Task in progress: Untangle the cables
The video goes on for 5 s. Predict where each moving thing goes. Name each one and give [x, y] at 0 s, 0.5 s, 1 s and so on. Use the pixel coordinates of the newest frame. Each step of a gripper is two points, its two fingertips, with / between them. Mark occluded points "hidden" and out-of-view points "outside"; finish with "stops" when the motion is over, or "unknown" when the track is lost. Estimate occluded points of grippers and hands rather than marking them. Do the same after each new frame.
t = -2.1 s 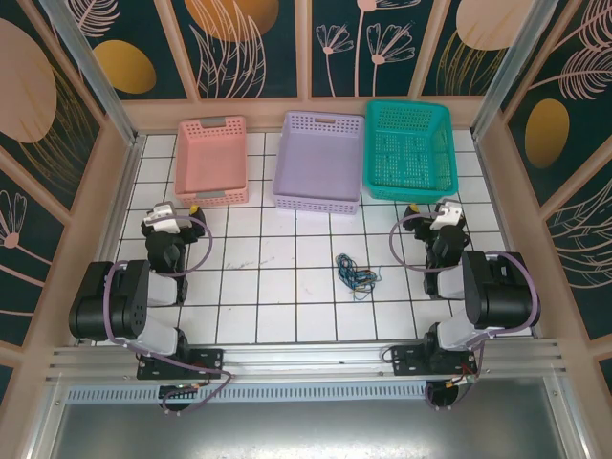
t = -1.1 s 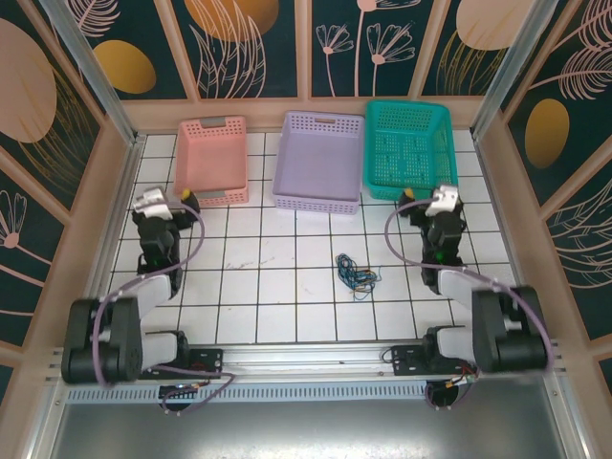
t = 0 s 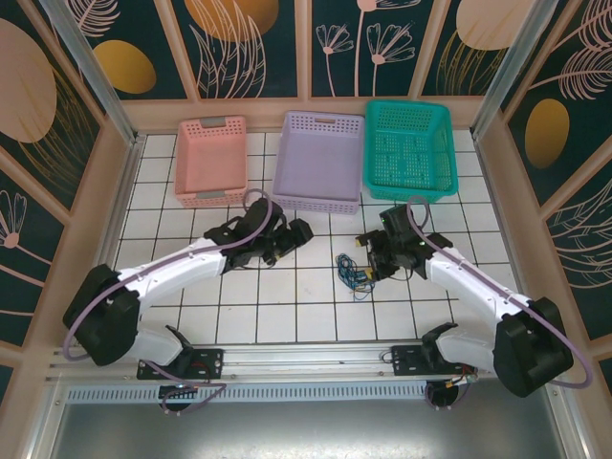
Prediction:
yellow cable: [358, 278] [357, 278] [349, 270] [334, 259] [311, 252] [317, 250] [320, 248] [321, 249] [322, 252] [323, 258] [324, 263]
black cable: [356, 277] [356, 277] [347, 270] [332, 263] [310, 261] [312, 257] [301, 255] [292, 258] [288, 259] [294, 260] [299, 260]
blue cable: [355, 275] [355, 275] [347, 268] [333, 260] [309, 256] [312, 251] [301, 252] [290, 255] [287, 259] [295, 262] [301, 265]
black cable: [357, 279] [356, 279] [347, 273] [331, 267] [308, 267] [309, 265] [298, 264] [286, 266] [281, 268] [287, 270] [292, 272]
robot's left gripper: [287, 249]/[308, 235] [323, 262]/[345, 248] [337, 272]/[347, 265] [323, 246]/[324, 245] [294, 252]/[294, 251] [302, 244]/[303, 244] [282, 234]/[283, 234] [259, 236]/[261, 236] [266, 243]/[267, 243] [284, 244]/[285, 244] [285, 244]/[286, 244]
robot's right gripper: [359, 246]/[367, 268] [365, 278]/[368, 295] [363, 280]/[363, 281] [358, 249]/[358, 250] [360, 251]/[367, 262] [327, 238]/[333, 247] [351, 260]/[351, 260] [380, 242]/[380, 243] [376, 244]/[384, 253] [346, 234]/[356, 244] [336, 245]/[342, 258]

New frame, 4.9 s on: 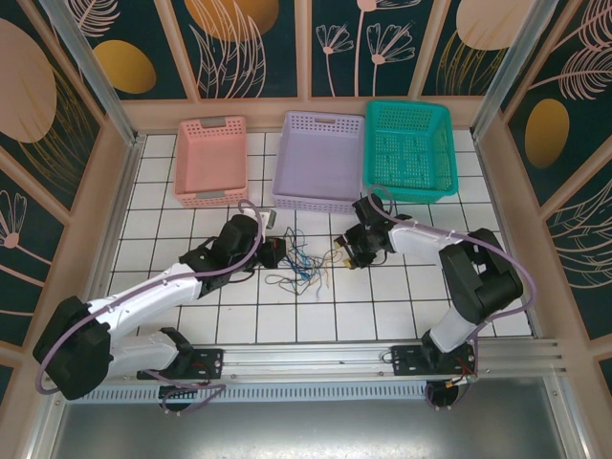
yellow cable: [323, 263] [327, 263] [331, 263] [323, 265] [321, 266] [321, 266] [320, 267] [319, 247] [347, 184] [349, 169] [335, 169]
black cable: [299, 260] [294, 256] [287, 251] [282, 246] [279, 243] [279, 243] [278, 243] [276, 243] stops
blue cable: [301, 265] [296, 260] [289, 254] [279, 255] [275, 255] [274, 255] [274, 255] [272, 256] stops
black cable: [292, 272] [287, 268] [282, 264] [272, 265] [268, 265] [267, 265] [267, 265] [264, 265] stops
robot's left gripper: [284, 245]/[285, 245] [285, 243]/[286, 243] [269, 236]/[270, 236] [255, 240]/[257, 240] [249, 241]/[251, 240] [248, 242]/[249, 242] [249, 244]/[250, 244] [245, 247]/[246, 247] [243, 250]/[244, 250] [247, 206]/[274, 199] [278, 187]/[300, 174]
robot's right gripper: [338, 248]/[345, 260] [331, 251]/[336, 260] [355, 244]/[355, 244] [402, 221]/[402, 222] [353, 241]/[361, 249] [319, 262]/[330, 269] [321, 271]/[324, 273] [327, 245]/[328, 245] [361, 175]/[361, 175] [355, 179]/[355, 179] [343, 179]/[344, 179]

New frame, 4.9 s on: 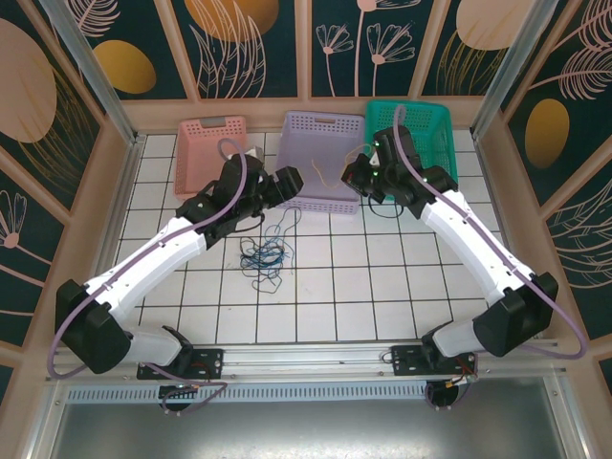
yellow cable: [339, 168] [319, 170] [299, 172] [275, 173] [249, 162] hidden hidden hidden [187, 141] [201, 152] [218, 166]
robot's left gripper: [271, 190]/[296, 178] [292, 187]/[307, 176] [272, 153]/[273, 153] [242, 125]/[242, 124] [219, 125]/[219, 125] [194, 114]/[195, 113] [160, 79]/[161, 79] [161, 90]/[162, 89] [167, 100]/[168, 99] [185, 131]/[188, 128] [179, 149]/[197, 133]
robot's right gripper: [345, 177]/[346, 178] [333, 183]/[334, 183] [330, 205]/[330, 205] [310, 241]/[310, 241] [307, 249]/[307, 249] [269, 208]/[288, 208] [308, 181]/[326, 188] [311, 190]/[328, 198] [321, 196]/[338, 205] [324, 201]/[341, 210] [324, 201]/[340, 210]

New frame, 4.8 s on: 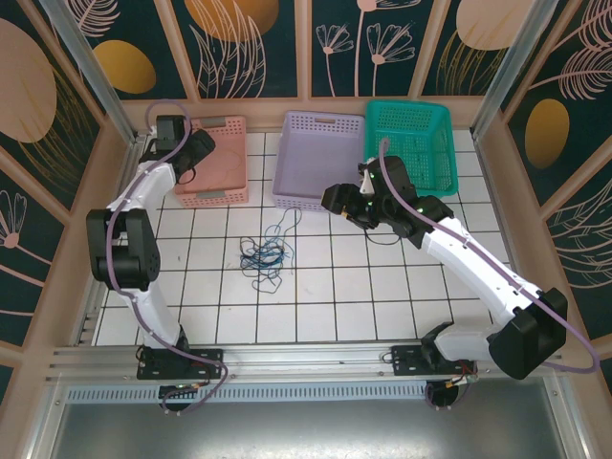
black cable: [273, 244] [273, 244] [279, 246] [294, 251] [310, 257] [318, 259] [315, 255] [312, 251] [325, 245] [362, 235] [398, 225]
blue cable: [269, 254] [269, 254] [276, 256] [293, 261] [310, 265] [317, 265] [310, 259] [302, 253] [292, 249] [279, 249] [265, 249]
black cable: [261, 262] [261, 262] [267, 263] [282, 266] [297, 269] [303, 270] [296, 268] [289, 267] [279, 264] [263, 260] [247, 256]
robot's left gripper: [186, 158]/[204, 143] [198, 152]/[214, 139] [238, 266]/[261, 252] [263, 255]/[264, 254] [301, 258]/[303, 259] [307, 259]/[308, 260] [306, 258]/[307, 259] [288, 259]/[290, 260] [249, 253]/[258, 254] [235, 253]/[244, 255] [227, 253]/[235, 254]
robot's right gripper: [324, 201]/[340, 210] [327, 216]/[342, 223] [305, 254]/[322, 256] [312, 247]/[328, 251] [349, 246]/[365, 254] [362, 250]/[377, 256] [362, 241]/[367, 243] [390, 229]/[390, 229] [402, 231]/[402, 231] [427, 228]/[427, 228] [486, 184]/[486, 184]

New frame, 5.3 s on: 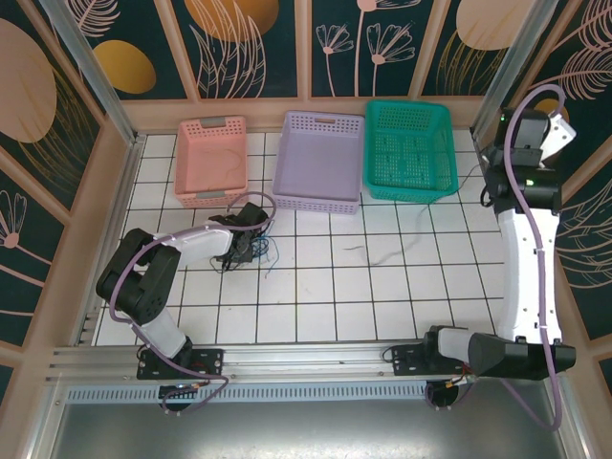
black cable: [420, 219] [419, 186] [418, 152] [417, 119] [416, 143] [412, 153] [408, 159] [403, 165] [403, 166] [403, 166] [404, 160]
robot's left gripper: [225, 253]/[233, 253] [225, 241]/[250, 242] [249, 193]/[277, 192] [270, 200]/[292, 197] [271, 206]/[293, 203] [272, 207]/[293, 205] [272, 208]/[293, 205] [298, 221]/[317, 221] stops
robot's right gripper: [518, 153]/[519, 153] [481, 110]/[481, 110] [479, 35]/[480, 35] outside [479, 22]/[479, 23] [436, 92]/[447, 102] [438, 127]/[453, 139] [424, 209]/[443, 216] [416, 203]/[428, 205] [419, 202]/[420, 202] [426, 167]/[426, 167]

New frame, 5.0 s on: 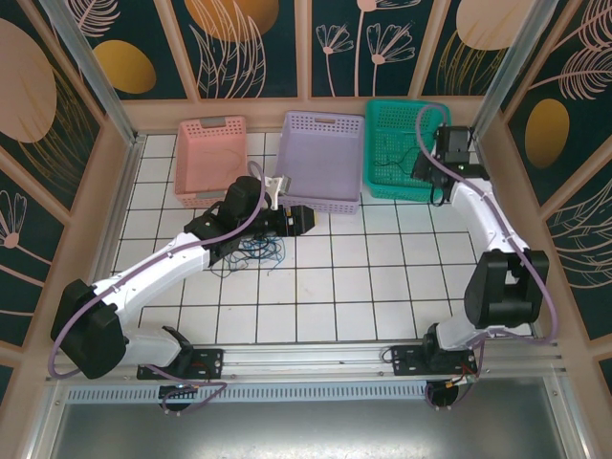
black cable: [404, 160] [404, 152] [404, 159] [404, 168] [407, 179] stops
blue cable: [260, 249] [260, 249] [260, 249] [260, 249] [260, 249] [260, 249] [259, 249] [258, 249] [265, 251] [281, 256] [311, 254]
black cable: [240, 250] [240, 250] [240, 250] [240, 250] [240, 250] [240, 250] [241, 250] [242, 250] [250, 253] [267, 259] [321, 258]
teal plastic basket: [410, 150] [410, 150] [410, 150] [409, 159] [411, 174] stops
robot's left gripper: [297, 217]/[315, 217] [296, 217]/[314, 216] [292, 215]/[311, 214] [283, 216]/[305, 214] [260, 223]/[283, 217] [211, 260]/[233, 245] [210, 266]/[220, 248] [217, 262]/[223, 243] [219, 263]/[223, 253] [214, 250]/[214, 249] [193, 216]/[193, 215]
robot's right gripper: [426, 166]/[426, 166] [424, 143]/[425, 143] [410, 169]/[426, 176] [400, 189]/[411, 193] [414, 209]/[426, 212] [318, 220]/[333, 218] [272, 255]/[286, 252] [269, 246]/[282, 243] [285, 252]/[285, 251] [306, 252]/[306, 252] [346, 257]/[346, 257]

